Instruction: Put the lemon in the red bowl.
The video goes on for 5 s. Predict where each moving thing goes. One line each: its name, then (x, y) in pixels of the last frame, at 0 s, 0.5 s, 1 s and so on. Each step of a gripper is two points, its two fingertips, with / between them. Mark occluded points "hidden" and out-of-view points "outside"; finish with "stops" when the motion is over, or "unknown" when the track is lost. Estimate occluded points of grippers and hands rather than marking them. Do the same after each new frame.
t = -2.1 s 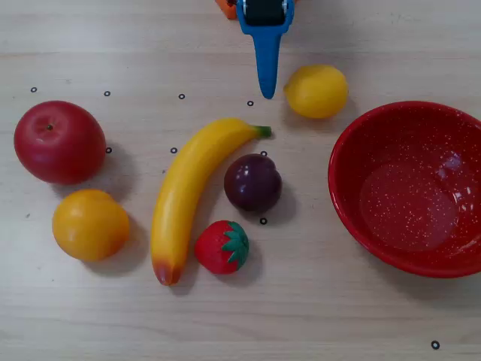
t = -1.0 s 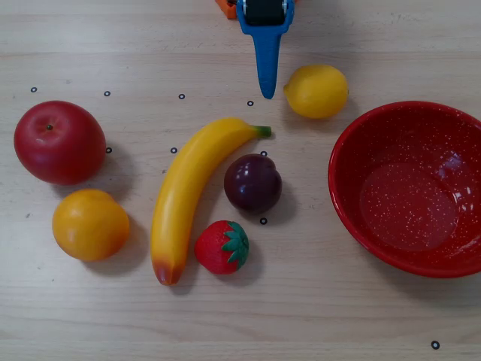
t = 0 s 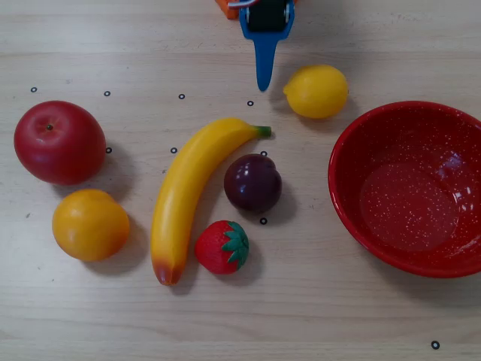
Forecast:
blue robot gripper: (263, 89)/(263, 84) (274, 59)/(274, 55) (296, 68)/(295, 60) (304, 87)/(305, 65) (306, 105)/(310, 63) (313, 120)/(317, 63) (321, 133)/(325, 64) (313, 142)/(322, 65) (307, 145)/(319, 65) (306, 143)/(318, 66) (302, 136)/(317, 66)

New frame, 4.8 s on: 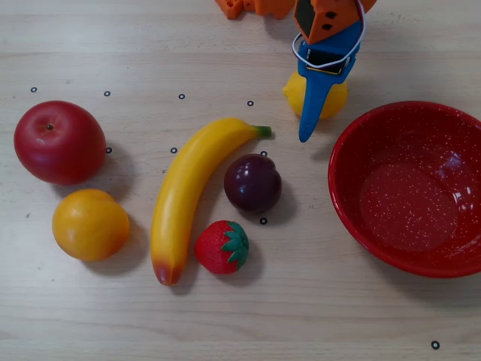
yellow lemon: (316, 92) (316, 92) (315, 91) (315, 88) (323, 72) (365, 60) (425, 108) (436, 167) (433, 199) (439, 229) (434, 227)
blue robot gripper: (303, 141)/(317, 66) (301, 130)/(317, 66) (301, 126)/(316, 67) (300, 123)/(316, 64) (310, 110)/(322, 52) (358, 103)/(352, 44) (442, 148)/(394, 100) (454, 209)/(403, 154) (446, 233)/(398, 173) (449, 210)/(403, 157) (441, 131)/(435, 125)

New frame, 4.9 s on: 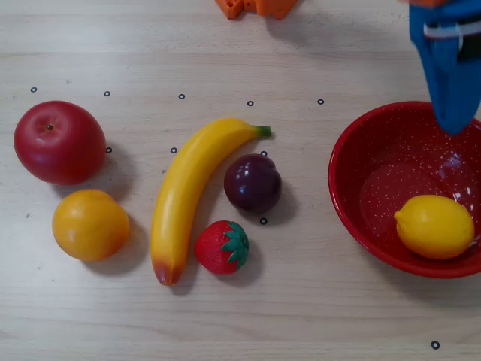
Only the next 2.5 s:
yellow lemon: (435, 226) (431, 228) (427, 229) stops
blue robot gripper: (454, 133)/(447, 127) (392, 120)/(387, 114) (329, 107)/(326, 102) (279, 97)/(277, 92) (276, 98)/(275, 92) (274, 98)/(273, 92)

